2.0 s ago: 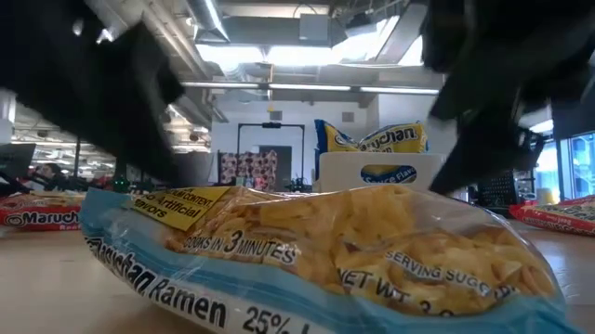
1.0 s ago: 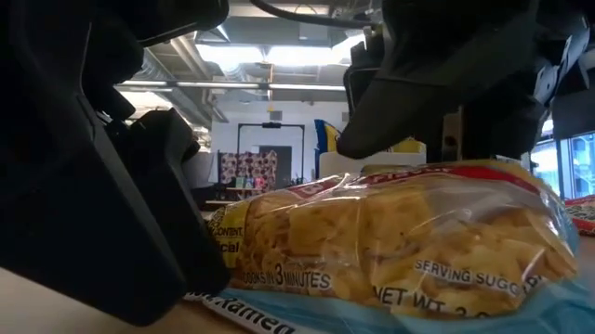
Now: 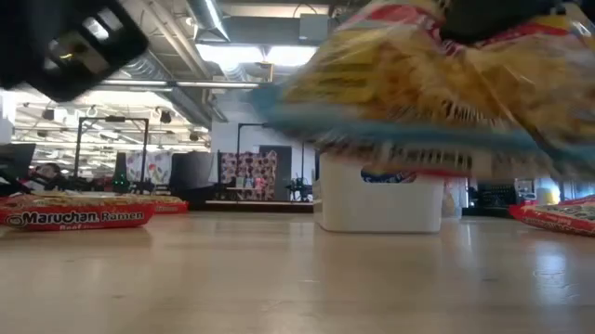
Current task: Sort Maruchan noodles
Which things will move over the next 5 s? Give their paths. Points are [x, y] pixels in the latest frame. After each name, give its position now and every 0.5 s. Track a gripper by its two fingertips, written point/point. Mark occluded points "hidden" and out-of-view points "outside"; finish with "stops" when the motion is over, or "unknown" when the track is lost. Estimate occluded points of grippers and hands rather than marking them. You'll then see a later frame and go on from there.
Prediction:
light blue Maruchan ramen packet: [437, 93] [430, 76] [426, 71] [429, 110] [432, 150] [435, 181] [435, 184] [438, 184] [442, 185] stops
robot's left gripper: [45, 83]/outside [139, 65]/[75, 8] [190, 103]/[174, 78] [204, 118]/[192, 100] [205, 118]/[193, 99] [206, 118]/[195, 100] [206, 118]/[195, 101] [209, 117]/[199, 102] [214, 110]/[205, 92] [197, 128]/[200, 116] [87, 184]/[100, 180]
robot's right gripper: [444, 28]/[426, 78] [428, 21]/[425, 35] [418, 82]/[417, 82] [426, 139]/[424, 139] [429, 157]/[426, 158] [426, 175]/[423, 176] [419, 172]/[416, 173] [426, 185]/[424, 185] [437, 149]/[435, 152] [413, 39]/[399, 65] outside/[407, 36]

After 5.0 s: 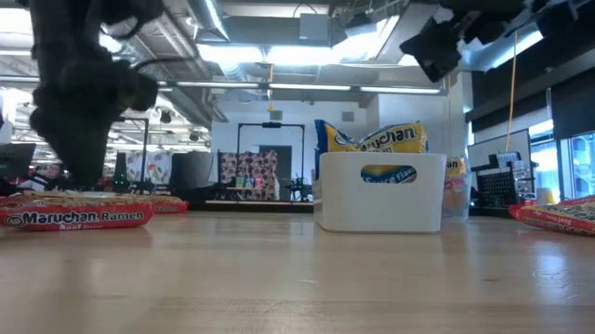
red Maruchan beef ramen packet: [74, 212] [127, 232] [179, 253] [221, 269] [221, 269] [273, 247] [261, 247] [232, 252] [242, 227] [248, 181] [251, 143]
robot's left gripper: [87, 184]/[100, 180] [132, 208]/[129, 194] [226, 219]/[172, 212] [202, 83]/[141, 27] [183, 194]/[129, 178] [195, 237]/[151, 240] [220, 229]/[190, 229] [237, 188]/[220, 181] [178, 33]/outside [244, 68]/outside [244, 114]/[248, 38]
robot's right gripper: outside/[407, 36] outside outside outside/[453, 22] [376, 118]/[385, 192] [299, 158]/[330, 253] [281, 142]/[318, 250] [291, 169]/[306, 222] [285, 119]/[283, 151] [286, 67]/[279, 85] [276, 59]/[271, 73]

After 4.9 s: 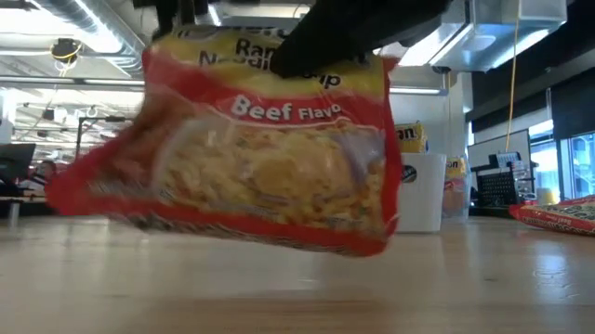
red Maruchan beef ramen packet: [253, 144] [245, 140] [153, 128] [28, 32] hidden hidden hidden [1, 100] [2, 106] stops
robot's left gripper: [249, 95]/[254, 12] [250, 112]/[250, 72] [178, 99]/[173, 85] outside outside outside outside outside outside outside outside
robot's right gripper: [277, 59]/[272, 73] [268, 46]/[264, 62] outside outside/[389, 8] outside/[380, 12] outside/[375, 6] outside/[374, 4] outside/[374, 1] outside outside outside/[492, 9]

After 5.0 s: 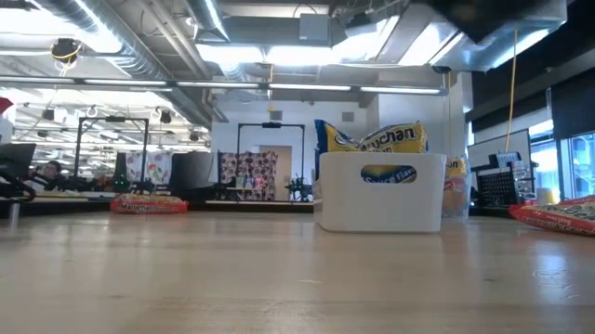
red Maruchan beef ramen packet: hidden hidden hidden [576, 245] [510, 240] [483, 238] [483, 238] [489, 239] [495, 240] [492, 212] [480, 180]
robot's left gripper: outside [231, 2]/outside [232, 6]/outside [241, 12]/outside [256, 18]/outside [298, 73]/[307, 25] [334, 169]/[352, 138] [340, 198]/[358, 176] [359, 246]/[378, 230] [366, 248]/[383, 235] [371, 230]/[388, 214]
robot's right gripper: outside/[492, 9] outside outside outside [405, 175]/[405, 176] [546, 142]/[544, 143] [593, 168]/[592, 177] [556, 180]/[556, 250] [507, 183]/[518, 255] [480, 128]/[465, 198] [490, 126]/[469, 169]

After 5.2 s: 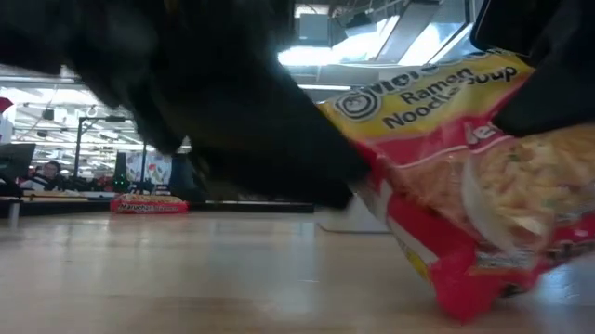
red Maruchan beef ramen packet: [2, 106] [2, 106] [2, 106] [2, 106] [2, 106] [2, 106] [2, 106] [2, 106] [3, 107] [4, 109] [7, 120]
red Maruchan beef ramen packet: [474, 172] [465, 167] [433, 114] [399, 75] [375, 41] hidden hidden hidden hidden hidden [2, 135]
robot's left gripper: [351, 199]/[364, 176] [326, 38]/outside [371, 80]/outside [374, 78]/outside [363, 83]/[371, 36] outside outside outside outside outside outside
robot's right gripper: [486, 129]/[471, 154] [482, 121]/[462, 147] [456, 98]/[439, 122] [388, 33]/[377, 62] outside/[362, 48] outside [480, 1]/[433, 68] outside/[399, 58] outside/[401, 58] outside/[401, 58] outside/[399, 50]

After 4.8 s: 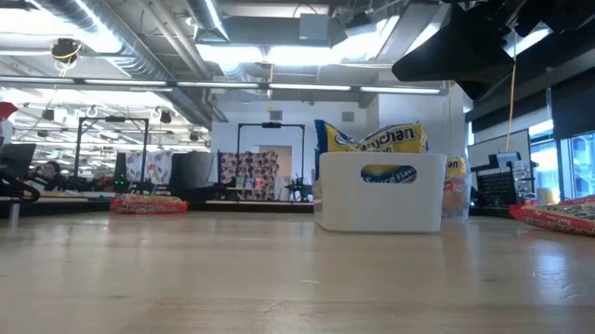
red Maruchan beef ramen packet: [4, 110] [10, 125] stops
red Maruchan beef ramen packet: [563, 216] [563, 216] [563, 216] [563, 216] [565, 217] [565, 216] [542, 221] [496, 236] [475, 238] [478, 230] [460, 232]
robot's left gripper: outside outside outside outside [186, 44]/outside [202, 53]/outside [216, 56]/[208, 1] [251, 91]/[251, 38] [365, 222]/[398, 194] [352, 239]/[382, 227] [343, 152]/[370, 121]
robot's right gripper: outside/[401, 58] outside/[401, 47] outside/[405, 49] [539, 63]/[508, 98] [570, 183]/[574, 177] outside outside [457, 163]/[454, 167] [544, 189]/[541, 189] outside [589, 135]/[583, 137]

